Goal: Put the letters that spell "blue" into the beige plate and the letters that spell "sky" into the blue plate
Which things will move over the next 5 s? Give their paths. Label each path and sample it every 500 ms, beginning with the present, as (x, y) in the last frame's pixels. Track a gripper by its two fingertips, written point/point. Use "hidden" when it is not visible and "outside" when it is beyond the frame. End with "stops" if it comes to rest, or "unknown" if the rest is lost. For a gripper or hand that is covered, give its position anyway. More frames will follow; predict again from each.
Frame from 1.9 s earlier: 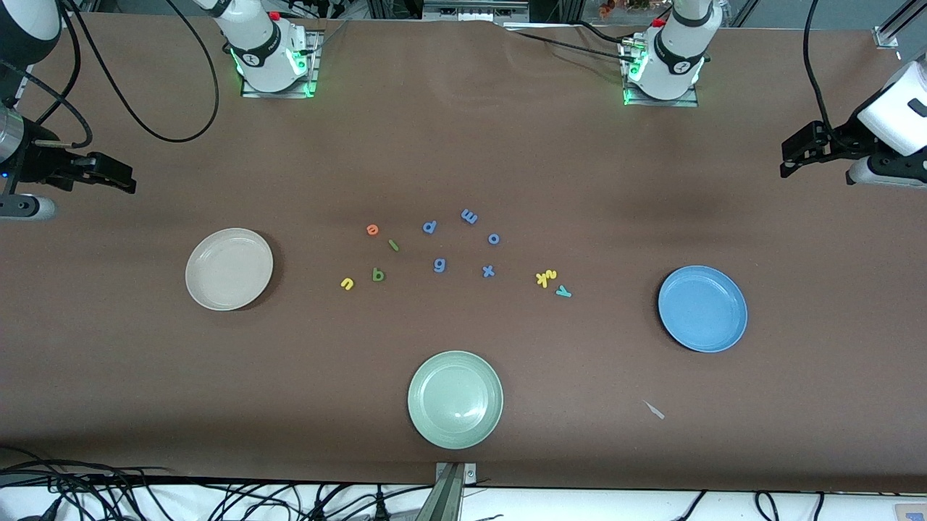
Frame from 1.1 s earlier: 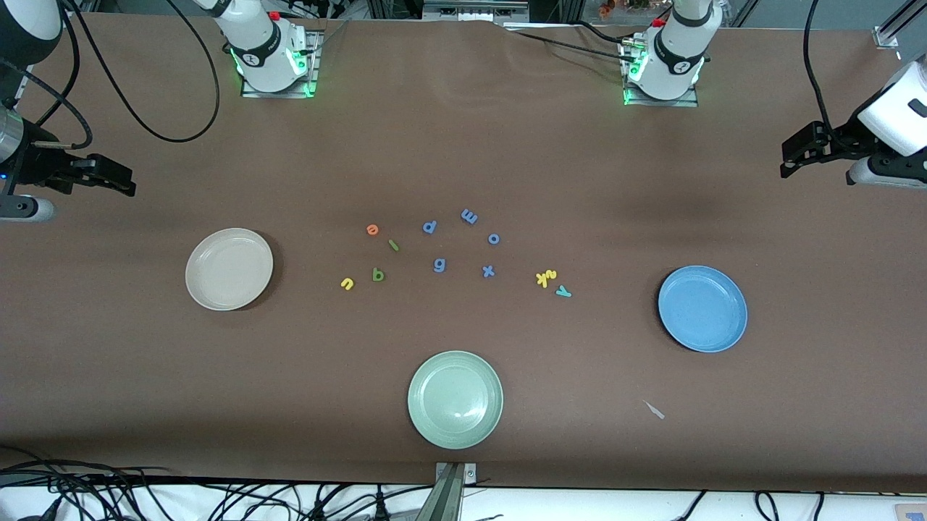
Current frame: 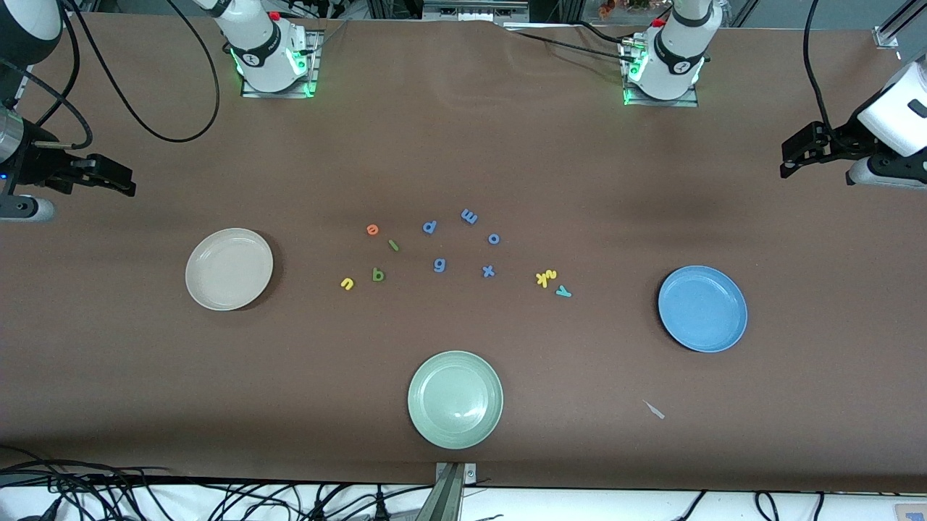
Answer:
robot's left gripper: (784, 172)/(844, 179) (784, 172)/(844, 179) (784, 172)/(845, 179) (786, 172)/(846, 178) (787, 172)/(847, 178) (787, 172)/(847, 178) (787, 172)/(847, 178) (785, 173)/(845, 179) (777, 159)/(835, 165) (764, 137)/(820, 144) (768, 136)/(825, 144)

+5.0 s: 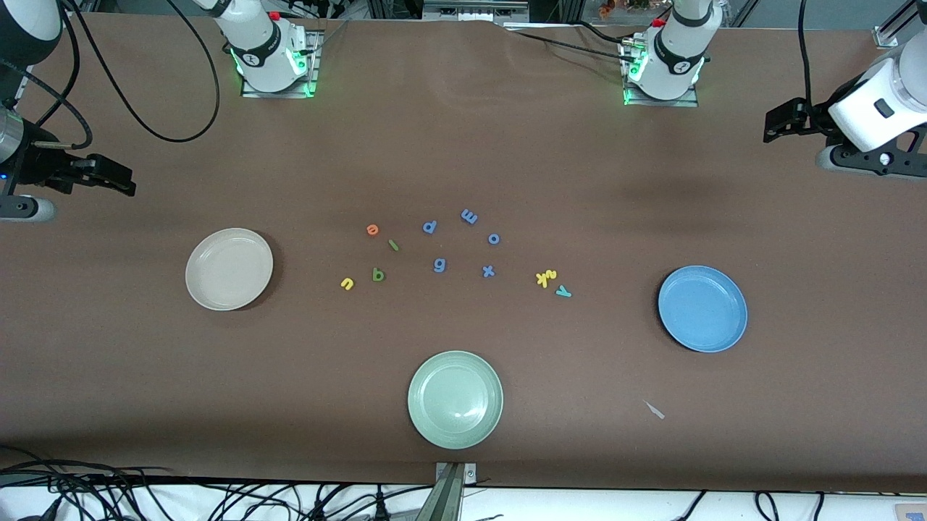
robot's left gripper: (768, 136)/(825, 144) (770, 137)/(826, 145) (768, 137)/(825, 145) (770, 143)/(828, 151) (773, 151)/(831, 160) (766, 150)/(823, 160) (772, 158)/(831, 167) (786, 172)/(847, 179) (778, 173)/(838, 181) (773, 180)/(832, 187) (712, 226)/(763, 231)
robot's right gripper: (74, 189)/(132, 191) (74, 189)/(132, 191) (78, 190)/(135, 192) (143, 217)/(196, 208) (223, 256)/(270, 247) (308, 270)/(351, 271) (344, 279)/(382, 285) (359, 274)/(395, 282) (366, 275)/(392, 281) (377, 277)/(387, 280) (356, 275)/(366, 277)

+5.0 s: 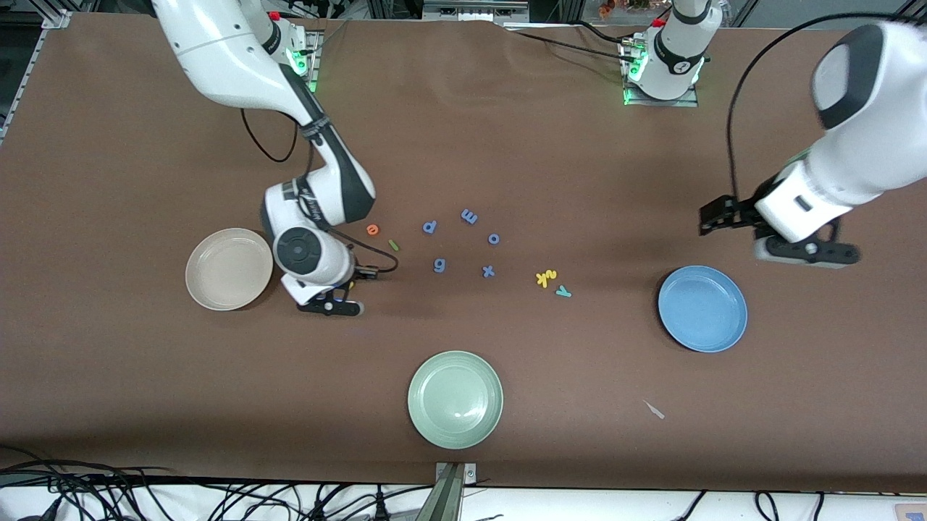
robot's left gripper: (702, 229)/(752, 235) (650, 236)/(694, 244) (612, 263)/(653, 273) (564, 281)/(601, 288) (559, 290)/(591, 295) (550, 287)/(582, 293) (557, 292)/(577, 295) (558, 294)/(574, 296) (608, 304)/(624, 308) (684, 292)/(701, 297) (667, 287)/(702, 298)
robot's right gripper: (350, 275)/(361, 276) (280, 275)/(291, 274) (222, 277)/(237, 274) (250, 282)/(287, 268) (311, 274)/(347, 257) (355, 265)/(390, 249) (378, 254)/(410, 236) (387, 248)/(401, 240) (393, 247)/(396, 246) (320, 260)/(324, 259) (232, 271)/(236, 271)

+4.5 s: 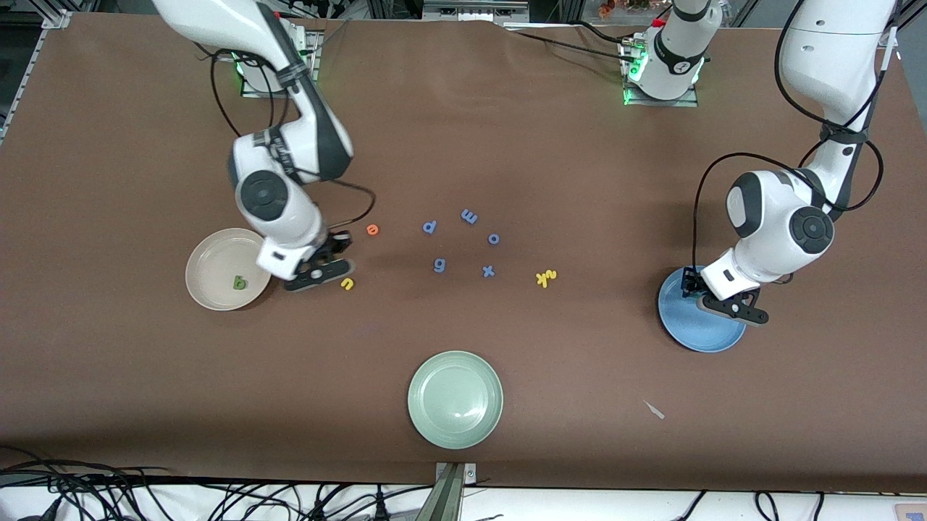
yellow letter u: (348, 284) (348, 284) (348, 284) (348, 284) (348, 284) (348, 284) (348, 284) (344, 283) (303, 277) (261, 270) (249, 269)
robot's left gripper: (684, 293)/(700, 298) (668, 287)/(702, 298) (584, 275)/(619, 288) (528, 274)/(560, 281) (520, 276)/(551, 282) (523, 277)/(550, 282) (528, 277)/(546, 280) (530, 277)/(540, 279) (593, 287)/(604, 288) (686, 284)/(698, 287) (693, 287)/(717, 293)
robot's right gripper: (327, 259)/(331, 258) (234, 271)/(239, 271) (216, 276)/(236, 277) (242, 273)/(280, 284) (312, 263)/(344, 281) (333, 268)/(362, 288) (339, 274)/(358, 287) (345, 280)/(353, 285) (324, 270)/(333, 274) (255, 260)/(265, 262) (235, 260)/(260, 262)

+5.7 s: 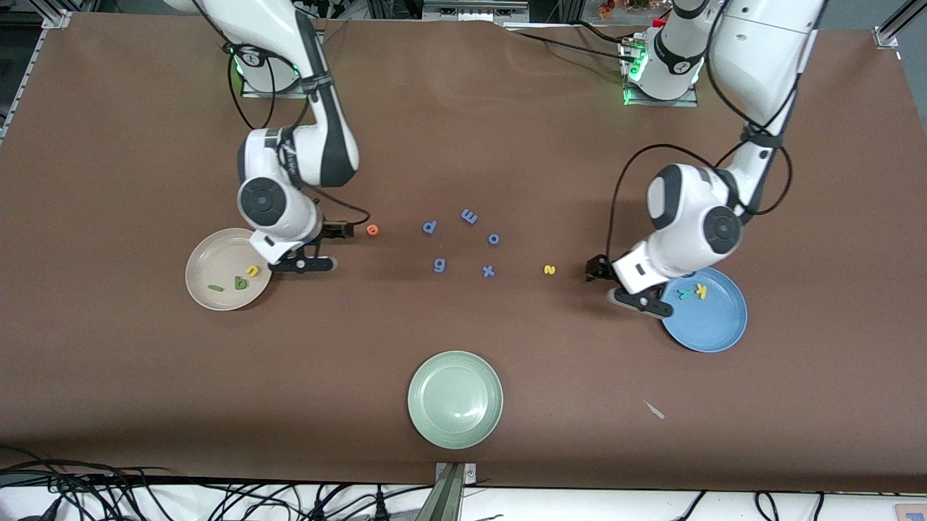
yellow letter s: (549, 269) hidden hidden hidden hidden hidden hidden hidden hidden (694, 314) (694, 314)
robot's left gripper: (588, 277)/(618, 287) (551, 265)/(581, 273) (540, 259)/(570, 264) (530, 261)/(560, 266) (534, 267)/(552, 270) (544, 274)/(555, 276) (658, 308)/(670, 311) (690, 307)/(702, 311) (688, 307)/(713, 314) (700, 294)/(741, 305) (725, 212)/(776, 228)
robot's right gripper: (302, 236)/(341, 236) (332, 231)/(371, 231) (342, 230)/(379, 230) (352, 226)/(389, 224) (357, 229)/(391, 226) (362, 229)/(386, 227) (364, 233)/(380, 232) (366, 234)/(377, 233) (369, 230)/(381, 229) (300, 246)/(312, 245) (215, 252)/(228, 252)

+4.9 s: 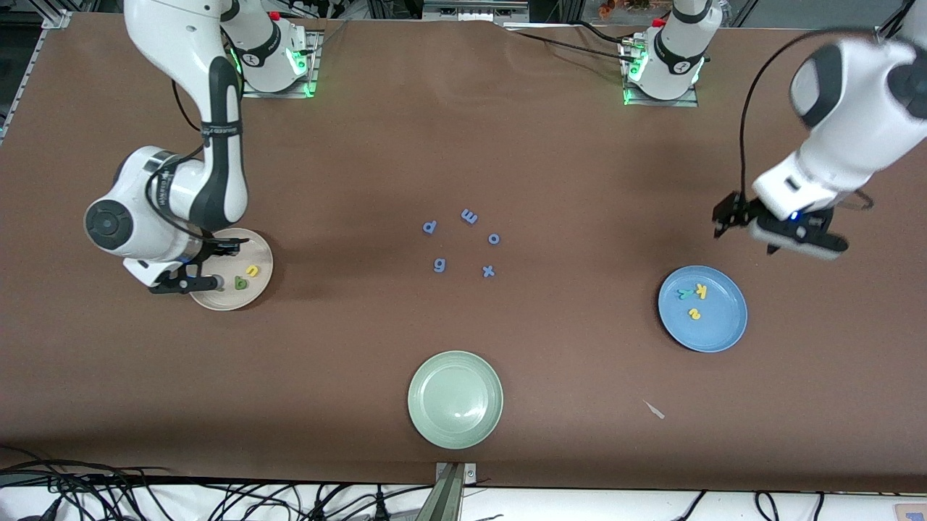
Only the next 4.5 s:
robot's left gripper: (718, 233)/(766, 248) (755, 138)/(812, 155) (763, 146)/(826, 158) (760, 153)/(820, 159) (750, 144)/(807, 150) (753, 144)/(810, 150) (755, 147)/(813, 153) (760, 160)/(818, 167) (770, 164)/(828, 169) (776, 171)/(835, 174)
robot's right gripper: (221, 253)/(233, 252) (212, 257)/(245, 255) (227, 252)/(270, 248) (242, 242)/(289, 238) (189, 210)/(241, 206) (119, 194)/(174, 194) (102, 187)/(156, 189) (93, 174)/(148, 178) (90, 181)/(145, 184) (89, 188)/(144, 190)

